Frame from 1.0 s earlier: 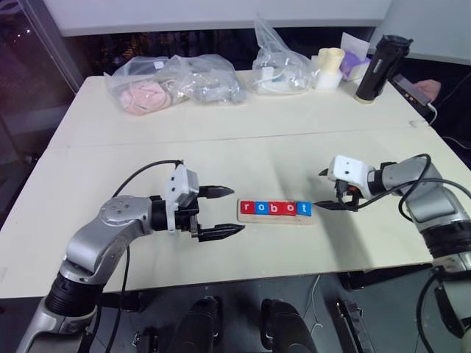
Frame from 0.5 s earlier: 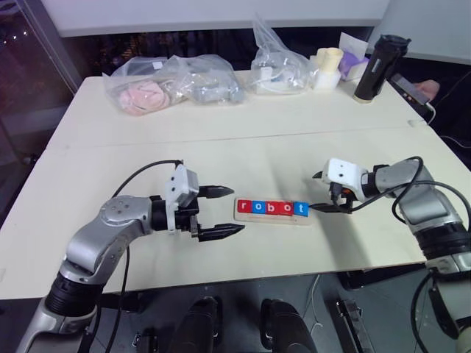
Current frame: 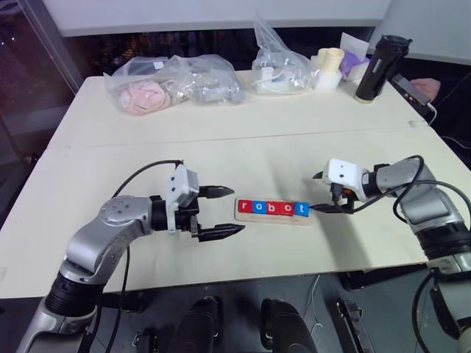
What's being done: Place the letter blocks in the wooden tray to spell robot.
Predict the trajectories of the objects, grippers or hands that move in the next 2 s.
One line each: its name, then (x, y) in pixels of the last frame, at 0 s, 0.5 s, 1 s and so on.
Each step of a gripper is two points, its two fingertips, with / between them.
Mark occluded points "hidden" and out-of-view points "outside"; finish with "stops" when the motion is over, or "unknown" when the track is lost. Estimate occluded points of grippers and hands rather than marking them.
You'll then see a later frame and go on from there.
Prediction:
left gripper: (235, 191)/(245, 227) (235, 191)/(246, 226) (233, 189)/(244, 224) (229, 186)/(240, 219) (225, 182)/(236, 215)
right gripper: (312, 178)/(309, 207) (310, 176)/(308, 206) (309, 173)/(305, 203) (308, 169)/(302, 198) (308, 164)/(299, 194)

